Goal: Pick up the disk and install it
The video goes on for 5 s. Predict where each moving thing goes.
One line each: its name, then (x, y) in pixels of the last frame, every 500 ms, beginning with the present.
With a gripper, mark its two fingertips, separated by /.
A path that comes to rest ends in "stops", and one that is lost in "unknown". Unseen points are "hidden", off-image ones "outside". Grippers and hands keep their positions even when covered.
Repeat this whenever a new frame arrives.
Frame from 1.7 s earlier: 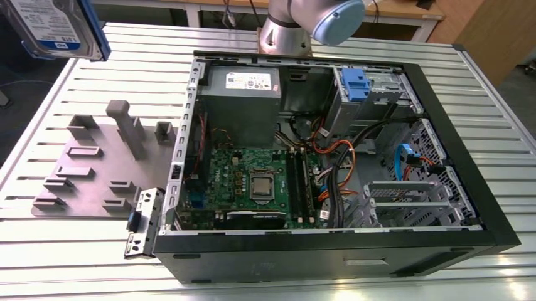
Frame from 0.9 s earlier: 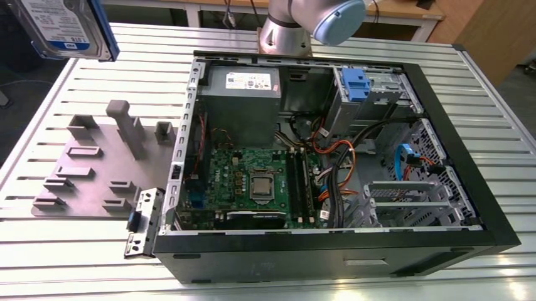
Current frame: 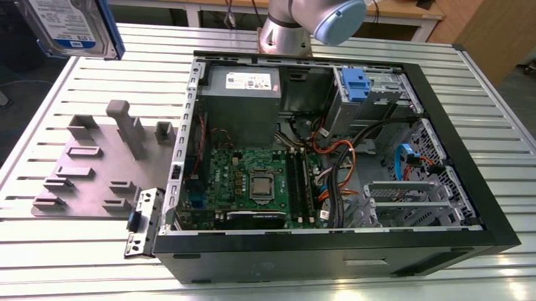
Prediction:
hard disk in blue caddy: (68, 13) (81, 13) (93, 13) (106, 13) (120, 13) (135, 14) (150, 14) (166, 14) (183, 14) (201, 15) (215, 15)

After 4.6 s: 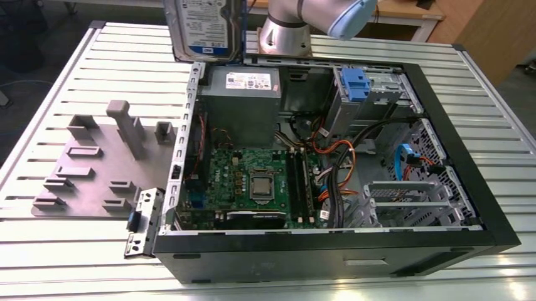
hard disk in blue caddy: (205, 15) (218, 16) (234, 16) (253, 17) (266, 17) (281, 17) (292, 17) (297, 18) (298, 20) (299, 24) (300, 30)
gripper: outside outside outside outside outside outside outside outside outside outside outside/(304, 4)

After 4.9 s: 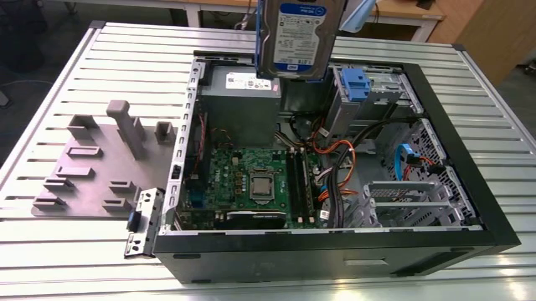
hard disk in blue caddy: (300, 28) (302, 35) (303, 42) (305, 50) (307, 57) (309, 64) stops
gripper: outside/(304, 3) (304, 0)/(306, 9) (306, 7)/(308, 16) (308, 13)/(310, 23) (310, 21)/(312, 31) (311, 26)/(314, 36) stops

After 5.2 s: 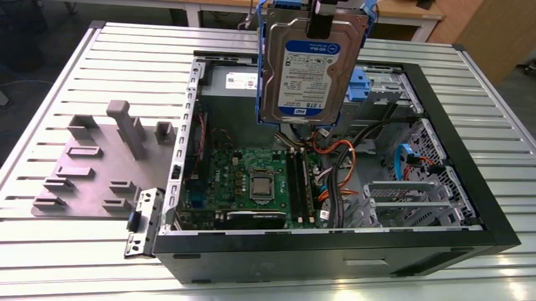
hard disk in blue caddy: (310, 66) (312, 66) (313, 65) (314, 65) (315, 70) (317, 79) (320, 89) (322, 95) (334, 96) (348, 98) (353, 98)
gripper: (312, 28)/(315, 38) (313, 28)/(316, 38) (318, 29)/(321, 39) (317, 25)/(319, 36) (318, 31)/(321, 43) (321, 42)/(324, 55) (323, 54)/(327, 67) (325, 57)/(328, 71) (337, 57)/(341, 72) (355, 58)/(360, 72) (359, 58)/(364, 72)

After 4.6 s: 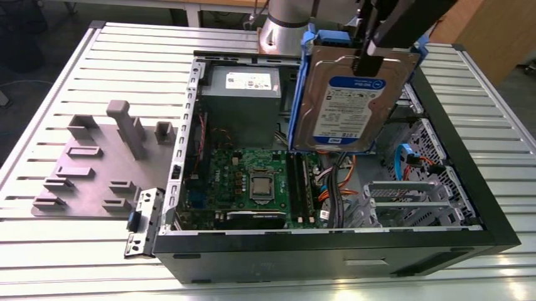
hard disk in blue caddy: (352, 98) (354, 98) (355, 98) (356, 99) (356, 99) (360, 99) (363, 100) (366, 101) stops
gripper: (358, 58)/(363, 72) (359, 58)/(365, 72) (359, 59)/(365, 73) (360, 60)/(365, 74) (360, 60)/(365, 74) (362, 60)/(368, 74) (372, 60)/(378, 74) (372, 61)/(379, 75) (373, 63)/(379, 77) stops

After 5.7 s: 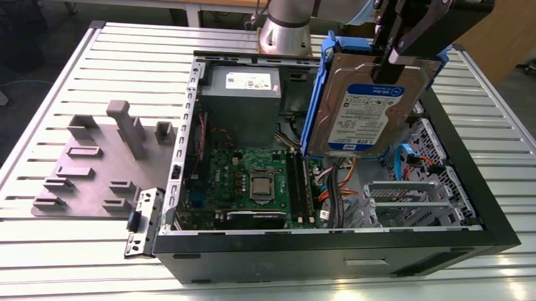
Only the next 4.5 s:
hard disk in blue caddy: (369, 104) (372, 104) (378, 105) (387, 106) (391, 110) (395, 117) (399, 125) (403, 129) (419, 132) (440, 134)
gripper: (374, 64)/(380, 79) (374, 64)/(381, 79) (383, 65)/(390, 79) (395, 66)/(402, 80) (398, 72)/(407, 87) (403, 81)/(411, 97) (406, 86)/(415, 102) (411, 89)/(420, 106) (427, 91)/(437, 107) (452, 93)/(463, 109)

